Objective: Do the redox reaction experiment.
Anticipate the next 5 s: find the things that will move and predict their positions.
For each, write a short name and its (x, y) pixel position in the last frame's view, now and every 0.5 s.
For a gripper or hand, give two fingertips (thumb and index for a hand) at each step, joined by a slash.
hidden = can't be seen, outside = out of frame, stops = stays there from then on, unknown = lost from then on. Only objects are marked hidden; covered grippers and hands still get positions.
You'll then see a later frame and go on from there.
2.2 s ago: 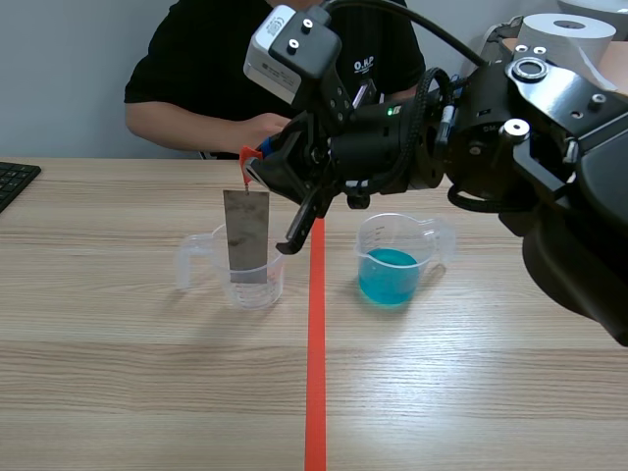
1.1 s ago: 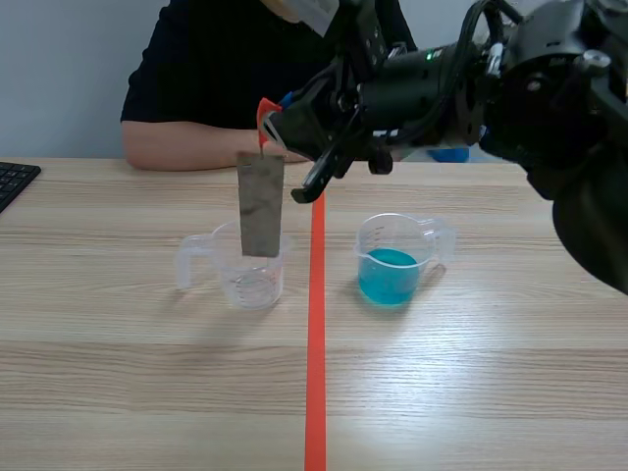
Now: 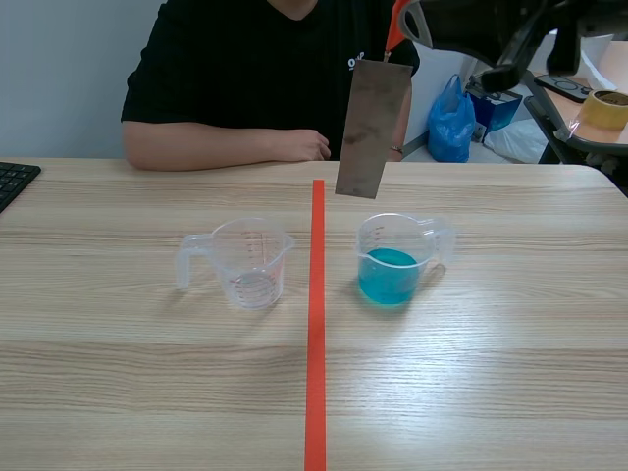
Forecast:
gray metal plate with red clip: (372, 120) (400, 134) (403, 143) (403, 154) stops
human hand on the left: (323, 140)/(328, 145) (323, 140)/(328, 145) (323, 140)/(328, 145) (323, 140)/(328, 145) (324, 137)/(330, 142) (326, 134)/(332, 139) (329, 134)/(335, 140) (333, 134)/(338, 140) stops
robot's left gripper: outside outside outside outside outside outside outside (127, 308)/(127, 308) (269, 223)/(269, 223) (329, 231)/(329, 231) (348, 200)/(348, 200)
robot's right gripper: (408, 22)/(410, 20) (443, 41)/(445, 39) (451, 51)/(452, 49) (448, 70)/(450, 68) (448, 76)/(449, 75) stops

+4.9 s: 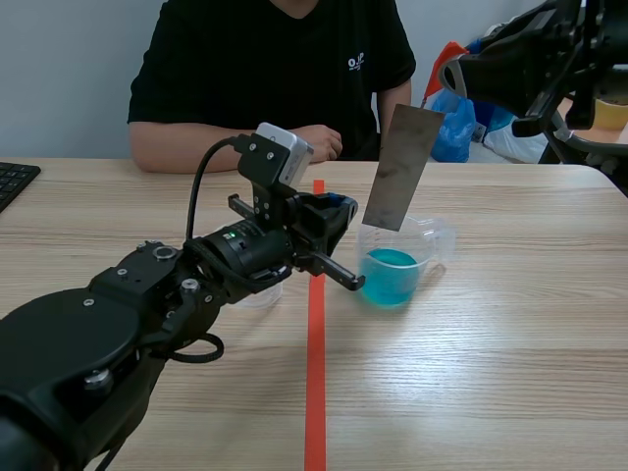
gray metal plate with red clip: (406, 158) (406, 158) (406, 158) (407, 155) (410, 153) (412, 153) (411, 153) (410, 162) (403, 177) (401, 178) (410, 155)
human hand on the left: (336, 134)/(341, 140) (336, 134)/(341, 140) (336, 134)/(341, 140) (336, 134)/(341, 140) (336, 134)/(341, 140) (340, 130)/(346, 136) (347, 128)/(353, 135) (339, 139)/(345, 146) (324, 160)/(331, 167) outside outside
robot's left gripper: (347, 203)/(347, 203) (351, 203)/(351, 203) (350, 206)/(350, 206) (348, 207)/(348, 207) (272, 228)/(272, 228) (73, 350)/(73, 350) outside outside outside stops
robot's right gripper: (447, 76)/(449, 74) (447, 75)/(449, 74) (447, 76)/(449, 74) (448, 75)/(449, 74) (453, 70)/(455, 68) (454, 71)/(455, 70) (454, 71)/(455, 70) (439, 100)/(440, 99) (437, 105)/(439, 104) (430, 112)/(431, 110) (447, 69)/(448, 67)

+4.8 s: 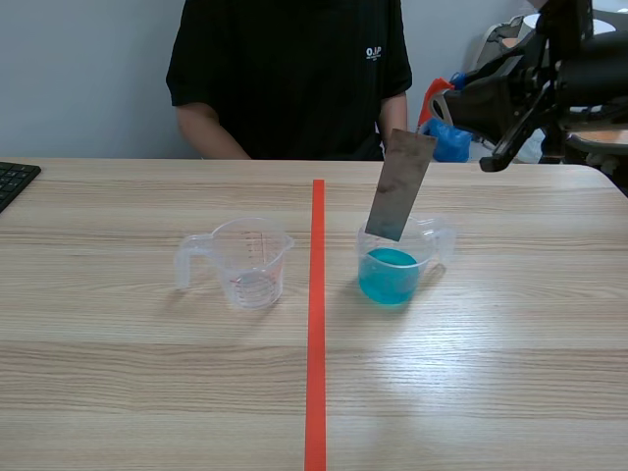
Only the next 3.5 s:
gray metal plate with red clip: (402, 177) (421, 124) (427, 146) (413, 184) (401, 219) (399, 225) stops
robot's right gripper: (436, 106)/(437, 104) (472, 27)/(474, 25) (473, 55)/(474, 53) (453, 98)/(455, 97) (428, 168)/(429, 166) (424, 177)/(426, 175) stops

